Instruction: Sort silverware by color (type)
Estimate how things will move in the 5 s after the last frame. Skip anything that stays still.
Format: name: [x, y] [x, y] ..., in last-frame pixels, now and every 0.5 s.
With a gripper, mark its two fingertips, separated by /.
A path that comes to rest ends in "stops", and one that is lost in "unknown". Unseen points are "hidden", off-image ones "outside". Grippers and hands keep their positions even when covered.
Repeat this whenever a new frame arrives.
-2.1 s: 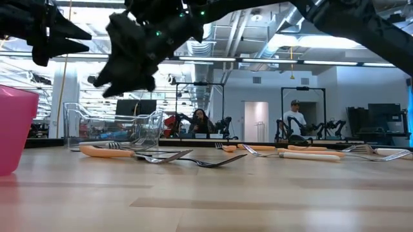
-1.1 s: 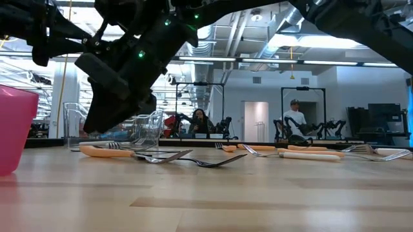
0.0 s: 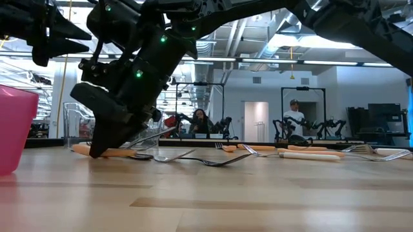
orange-handled fork: [130, 153] [129, 134] [128, 115] [135, 95] [149, 76] [155, 72] [174, 60] [209, 51] [250, 56] [292, 61] [331, 68]
black fork: [200, 160] [207, 159] [214, 158] [219, 158] stops
black fork: [136, 142] [137, 146] [138, 149] stops
robot's right gripper: [102, 158]/[112, 155] [98, 154]/[104, 153] [89, 130]/[95, 130] [101, 77]/[106, 79] [117, 71]/[121, 74] [122, 75]/[126, 78] [129, 63]/[134, 69] [142, 49]/[147, 55] [178, 42]/[179, 46] [220, 39]/[221, 46] [279, 74]/[276, 79]

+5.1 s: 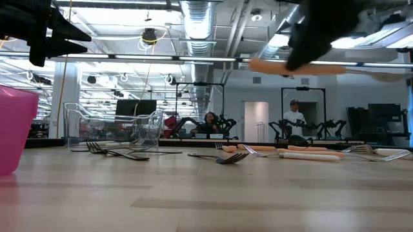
orange-handled fork: [339, 70] [398, 59] hidden hidden hidden hidden hidden hidden hidden hidden hidden
robot's right gripper: [289, 68]/[286, 73] outside/[402, 62] outside outside outside outside outside outside outside [343, 66]/[336, 75] [221, 70]/[228, 77]

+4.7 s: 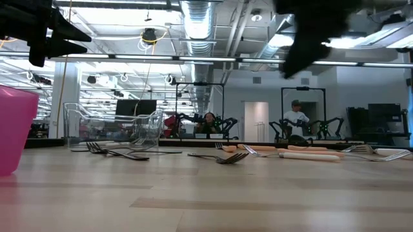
robot's right gripper: [282, 72]/[284, 78] [200, 87]/[209, 92] [196, 129]/[207, 127] [198, 130]/[210, 129] [244, 115]/[249, 112] [224, 104]/[233, 108] [175, 125]/[181, 124] [146, 109]/[147, 109] [139, 136]/[137, 132] [138, 136]/[134, 133] [140, 150]/[137, 147]

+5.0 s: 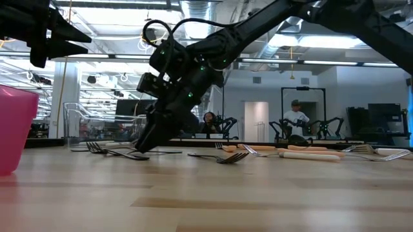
black fork: [117, 153] [117, 153] [119, 153] [119, 143] [125, 131] [122, 142] [118, 152] [116, 158] stops
black fork: [138, 151] [139, 151] [141, 151] [141, 137] [142, 114] [121, 88] [100, 63] [87, 47] hidden hidden hidden
robot's right gripper: [140, 150]/[137, 147] [148, 166]/[146, 165] [149, 164]/[148, 164] [141, 135]/[141, 135] [145, 112]/[145, 112] [145, 97]/[145, 97] [127, 85]/[127, 85] [45, 0]/[46, 1] outside outside outside

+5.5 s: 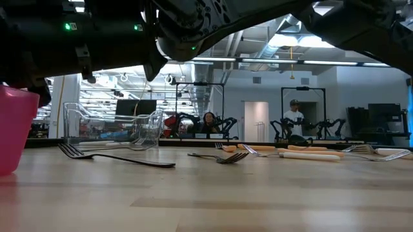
robot's right gripper: outside outside outside outside outside outside outside/[126, 0] [201, 15]/[202, 17] [241, 17]/[241, 20] [239, 18]/[239, 21] [251, 9]/[250, 13]

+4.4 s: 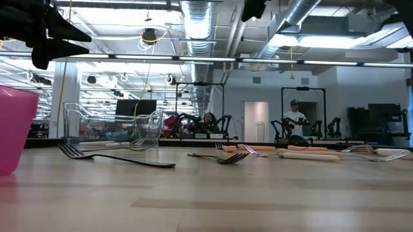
robot's right gripper: [243, 18]/[242, 21] [242, 11]/[241, 15] [306, 22]/[306, 25] [306, 38]/[306, 42] [273, 64]/[276, 71] [298, 115]/[303, 119] [349, 136]/[366, 136] [378, 147]/[398, 141] [379, 161]/[397, 153] [378, 160]/[385, 158] [373, 158]/[377, 156]

